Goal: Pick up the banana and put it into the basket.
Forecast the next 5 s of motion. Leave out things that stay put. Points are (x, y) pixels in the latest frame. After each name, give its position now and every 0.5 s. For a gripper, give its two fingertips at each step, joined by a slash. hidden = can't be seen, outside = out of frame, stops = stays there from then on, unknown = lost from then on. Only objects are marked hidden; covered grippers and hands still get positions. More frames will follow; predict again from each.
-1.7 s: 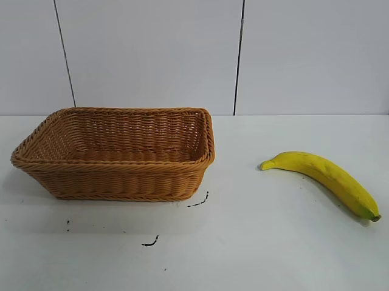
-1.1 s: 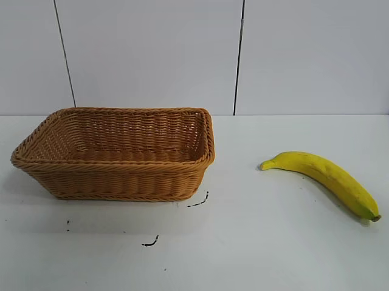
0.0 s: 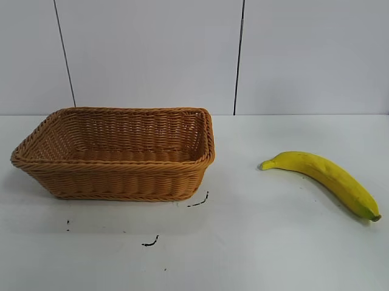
yellow banana: (328, 179) (328, 179) (328, 179) (328, 179) (328, 179) (328, 177) (327, 168) (327, 160) (320, 119) (300, 60) (232, 66)
black robot gripper: outside outside (329, 110)/(366, 96) (332, 123)/(367, 109) (322, 157)/(357, 141) (310, 179)/(344, 165) (312, 173)/(343, 159) (314, 167)/(341, 154) (310, 128)/(336, 116) (291, 70)/(318, 58) (224, 76)/(247, 63)

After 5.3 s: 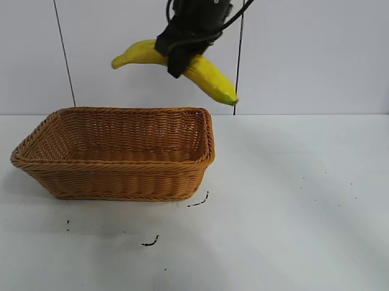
yellow banana: (181, 67) (117, 90) (119, 119) (119, 138) (118, 145) (118, 149) stops
black robot gripper: (175, 78)/(196, 64) (109, 104)/(126, 93) (109, 134)/(127, 122) (118, 135)/(142, 125) (139, 101)/(175, 93) (195, 78)/(238, 73) (275, 69)/(318, 68) (311, 62)/(357, 63) outside outside outside

